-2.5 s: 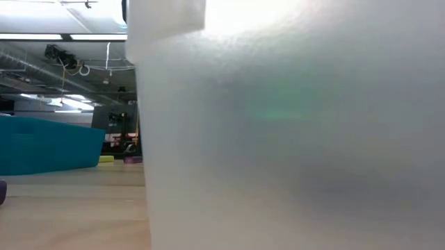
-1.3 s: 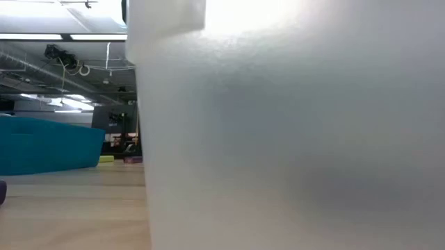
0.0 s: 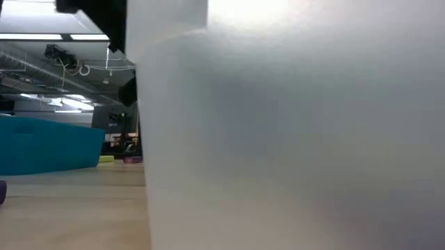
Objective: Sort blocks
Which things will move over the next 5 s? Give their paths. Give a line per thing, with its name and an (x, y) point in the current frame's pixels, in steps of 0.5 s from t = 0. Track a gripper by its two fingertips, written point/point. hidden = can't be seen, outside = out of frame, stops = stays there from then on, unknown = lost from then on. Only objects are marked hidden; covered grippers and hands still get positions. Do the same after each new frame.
green block: hidden hidden hidden hidden hidden hidden (91, 73) (31, 94) hidden hidden hidden
left gripper: (170, 132)/(195, 132) (162, 138)/(186, 138) (153, 149)/(177, 149) (155, 157)/(172, 157) (159, 157)/(167, 157) (139, 123)/(146, 124) (87, 75)/(93, 79) (29, 95)/(39, 102) (29, 86)/(53, 100) outside outside

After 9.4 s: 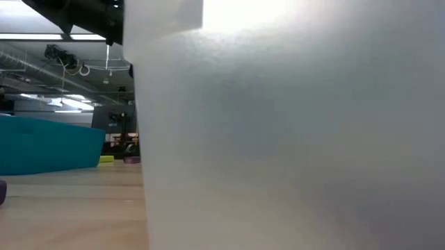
yellow block: (105, 159) (105, 159) (105, 159) (105, 159) (106, 158) (113, 150) (120, 143) hidden hidden hidden hidden
left gripper: outside (140, 113)/(165, 113) (112, 128)/(137, 129) (98, 143)/(117, 145) (100, 158)/(109, 158) (105, 150)/(113, 152) (111, 143)/(118, 146) outside outside outside outside

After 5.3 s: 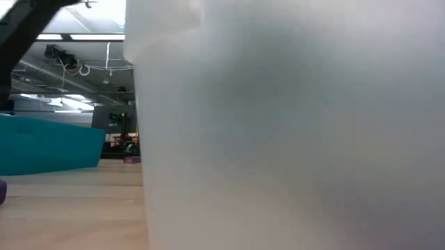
translucent plastic bin: (303, 132) (303, 132) (303, 132) (303, 132) (315, 138) (316, 139) (316, 139) (316, 139) (316, 139) (320, 139) (327, 140)
left gripper: outside outside outside outside (191, 66)/(202, 66) (191, 66)/(202, 66) (189, 69)/(200, 69) (186, 72)/(197, 72) (183, 75)/(193, 75) stops

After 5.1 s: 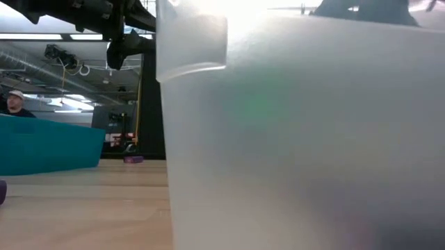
translucent plastic bin: (329, 140) (315, 140) stops
green block: hidden hidden hidden hidden hidden (116, 78) (58, 85) hidden hidden hidden hidden
left gripper: (181, 76)/(191, 76) (181, 76)/(191, 76) (181, 76)/(191, 76) (182, 75)/(192, 75) outside outside outside outside outside (174, 66)/(184, 66) outside
right gripper: outside outside outside outside outside (115, 84)/(120, 86) (54, 92)/(61, 94) (50, 71)/(71, 84) outside outside outside

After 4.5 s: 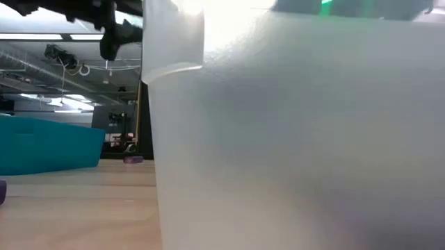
purple block: (1, 192) (1, 192) (1, 192) (1, 192) (13, 179) (33, 158) (49, 140) hidden (275, 189) (277, 197) (278, 199)
left gripper: (174, 66)/(184, 66) outside outside outside outside outside (53, 141)/(65, 147) outside outside outside outside

